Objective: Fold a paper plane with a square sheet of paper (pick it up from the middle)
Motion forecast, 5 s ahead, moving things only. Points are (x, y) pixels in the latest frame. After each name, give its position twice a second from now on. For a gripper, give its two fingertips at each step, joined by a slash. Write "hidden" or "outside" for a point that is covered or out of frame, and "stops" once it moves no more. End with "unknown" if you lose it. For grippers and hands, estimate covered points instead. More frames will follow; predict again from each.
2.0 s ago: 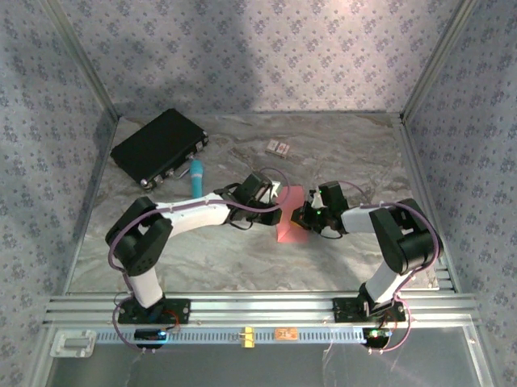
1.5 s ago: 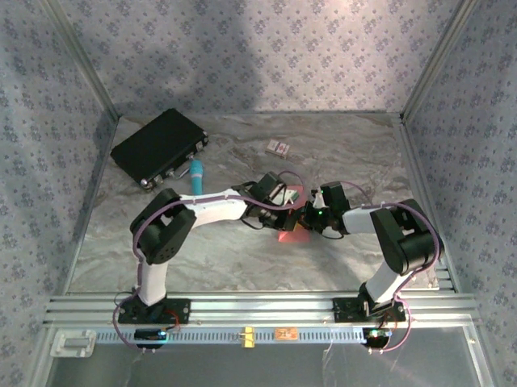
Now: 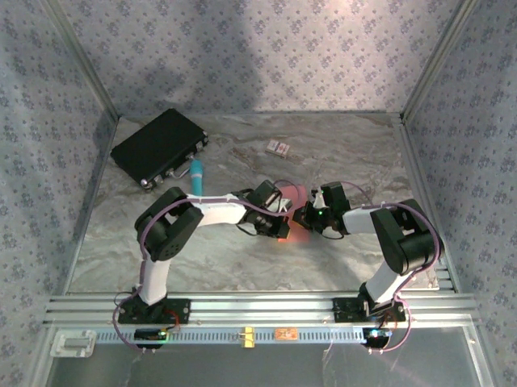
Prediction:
robot's left gripper: (287, 236)/(287, 237) (281, 238)/(282, 238) (275, 241)/(275, 241) (288, 227)/(288, 227) (284, 233)/(284, 233) (284, 233)/(284, 233) (284, 233)/(284, 233) (284, 233)/(285, 233) (290, 228)/(291, 228) (290, 231)/(291, 231) (287, 236)/(288, 236)
robot's right gripper: (292, 219)/(292, 219) (292, 219)/(293, 219) (293, 219)/(293, 219) (293, 219)/(293, 219) (293, 218)/(293, 218) (292, 223)/(292, 223) (308, 212)/(308, 212) (302, 216)/(303, 216) stops

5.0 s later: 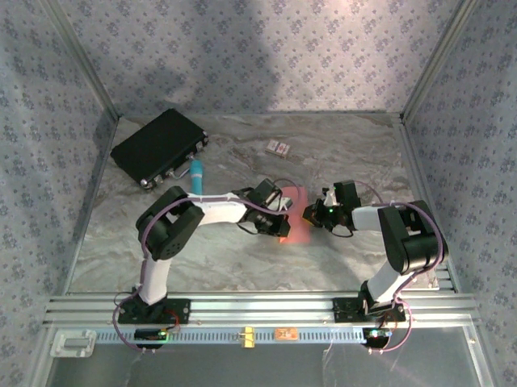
robot's left gripper: (287, 236)/(288, 236) (280, 241)/(281, 241) (278, 239)/(278, 239) (288, 236)/(289, 236) (282, 244)/(282, 244) (278, 223)/(279, 223) (287, 216)/(287, 216) (285, 224)/(285, 224) stops
robot's right gripper: (302, 217)/(302, 217) (302, 217)/(302, 217) (302, 217)/(302, 217) (302, 217)/(302, 217) (302, 217)/(302, 217) (302, 213)/(304, 215) (307, 221)/(312, 224) (301, 225)/(309, 230) (300, 231)/(310, 237) (298, 231)/(309, 237) (294, 219)/(305, 227)

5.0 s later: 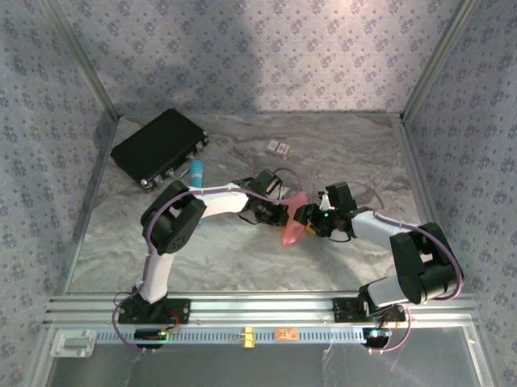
pink folded paper: (293, 217) (295, 218) (296, 219) (297, 218) (299, 216) (303, 215) (313, 213) (323, 209) (314, 211) (300, 214) (287, 218)
robot's left gripper: (286, 224)/(286, 224) (286, 224)/(286, 224) (286, 224)/(287, 224) (286, 224)/(287, 224) (283, 220)/(287, 221) (259, 208)/(267, 208) (247, 208)/(256, 208) (232, 206)/(242, 205) (212, 203)/(223, 201) (206, 205)/(217, 201) (237, 212)/(248, 210)
robot's right gripper: (294, 219)/(305, 226) (296, 215)/(304, 222) (300, 214)/(305, 219) (302, 215)/(305, 217) (304, 214)/(305, 215) (308, 209)/(309, 209) (316, 207)/(316, 207) (326, 202)/(326, 202) (292, 208)/(293, 208) (268, 216)/(280, 212) (305, 214)/(308, 215)

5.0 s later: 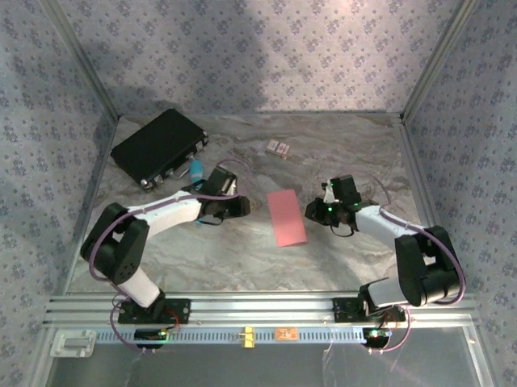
pink folded paper: (287, 218) (287, 218) (286, 215) (285, 214) (285, 214) (285, 214) (285, 215) (273, 212) stops
robot's left gripper: (236, 212)/(247, 210) (253, 216)/(264, 214) (261, 216)/(270, 213) (267, 219)/(274, 216) (269, 219)/(275, 217) (271, 218)/(275, 216) (271, 218)/(272, 217) (261, 214)/(261, 214) stops
robot's right gripper: (305, 213)/(308, 215) (299, 222)/(300, 222) (297, 222)/(298, 222) (297, 222)/(298, 222) (297, 222)/(298, 222) (297, 222)/(298, 222) (297, 221)/(298, 222) (295, 217)/(303, 220) (272, 232)/(283, 224) (262, 244)/(269, 230) (264, 238)/(269, 229)

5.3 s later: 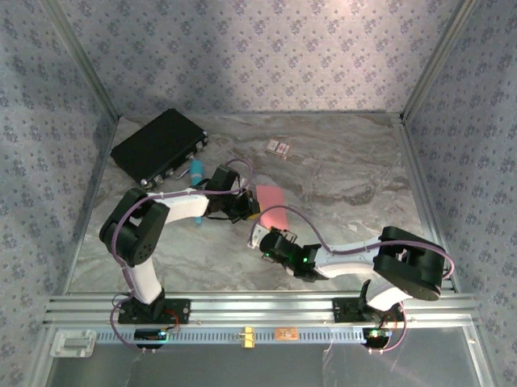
pink folded paper: (273, 212) (273, 212) (273, 212) (272, 209) (271, 215) (271, 219) (271, 222) stops
robot's left gripper: (261, 213)/(261, 213) (261, 214)/(261, 214) (261, 214)/(261, 214) (248, 212)/(259, 206) (251, 202)/(260, 198) (266, 200)/(269, 198) (268, 213)/(271, 212) stops
robot's right gripper: (267, 236)/(270, 231) (268, 234)/(269, 231) (268, 233)/(268, 232) (271, 226)/(271, 226) (268, 232)/(268, 232) (264, 237)/(264, 237) (265, 238)/(265, 238) (273, 233)/(274, 233) (278, 232)/(279, 232) stops

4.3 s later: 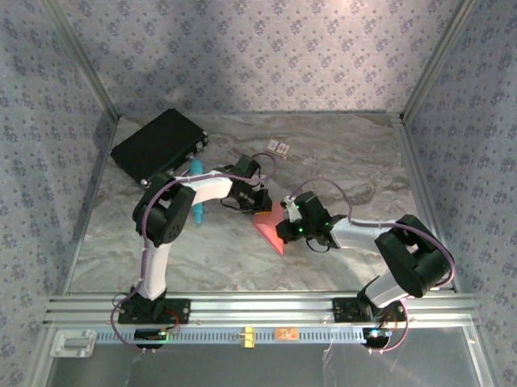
robot's left gripper: (268, 213)/(271, 212) (268, 213)/(271, 212) (268, 213)/(271, 212) (268, 213)/(271, 212) (266, 209)/(271, 208) (258, 206)/(259, 206) (268, 222)/(268, 222) (270, 227)/(270, 227) (268, 232)/(268, 232) stops

